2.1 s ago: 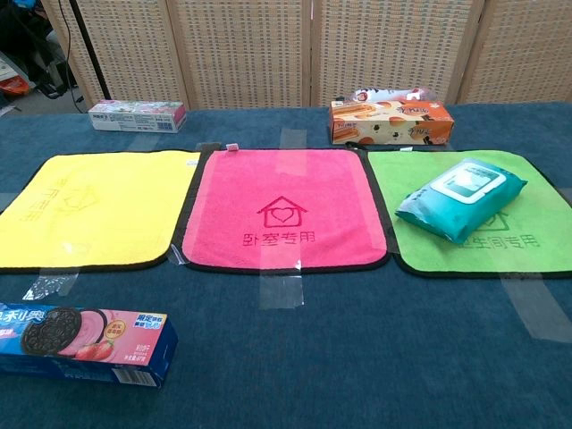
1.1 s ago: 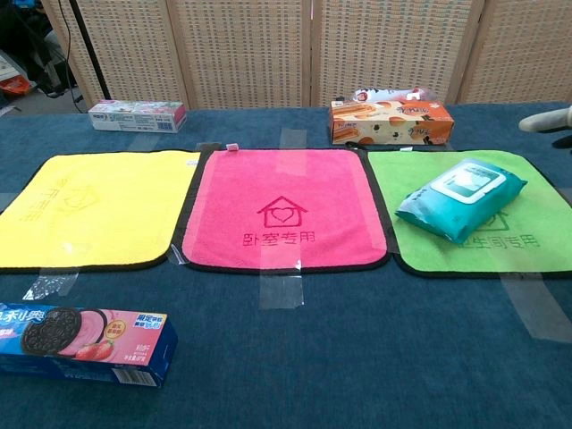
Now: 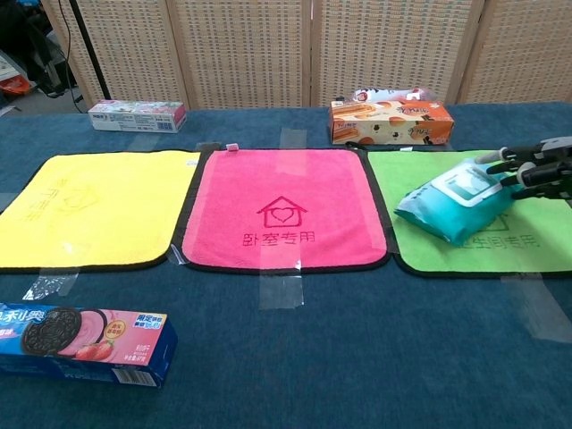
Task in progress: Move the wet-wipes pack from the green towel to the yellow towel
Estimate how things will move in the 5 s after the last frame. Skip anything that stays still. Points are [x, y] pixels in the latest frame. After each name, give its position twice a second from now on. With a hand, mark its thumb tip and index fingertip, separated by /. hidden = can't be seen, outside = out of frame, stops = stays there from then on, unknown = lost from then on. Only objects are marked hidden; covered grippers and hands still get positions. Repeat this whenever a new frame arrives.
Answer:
teal wet-wipes pack: [459, 200] [383, 217] [326, 227] [309, 230] [311, 228] [311, 228] [311, 228] [291, 214] [272, 199] stops
right robot hand: [528, 189]/[476, 161] [450, 196]/[400, 168] [367, 198]/[332, 168] [320, 179]/[288, 146] [299, 156]/[264, 116] [398, 257]/[317, 174] [376, 267]/[310, 192] [323, 251]/[270, 169] [286, 233]/[249, 152] [292, 218]/[258, 140] [430, 152]/[384, 52]

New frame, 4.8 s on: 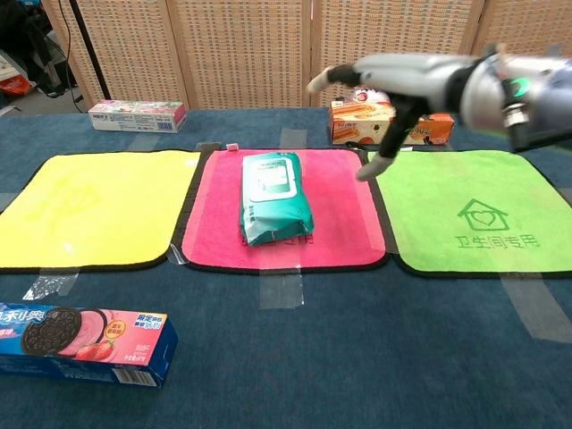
teal wet-wipes pack: [275, 198] [275, 198] [275, 198] [275, 198] [275, 198] [275, 198] [275, 198] [237, 199] [189, 204] [124, 203] [67, 201]
right robot hand: [359, 177]/[308, 90] [516, 122]/[475, 5] outside outside outside outside outside outside outside outside outside
left robot hand: outside outside [106, 132]/[196, 11] [246, 114]/[324, 94] [319, 140]/[376, 143] [325, 170]/[351, 189] [321, 184]/[335, 208] [271, 184]/[287, 204] [212, 193]/[229, 206] [139, 197]/[163, 207] [79, 187]/[112, 188]

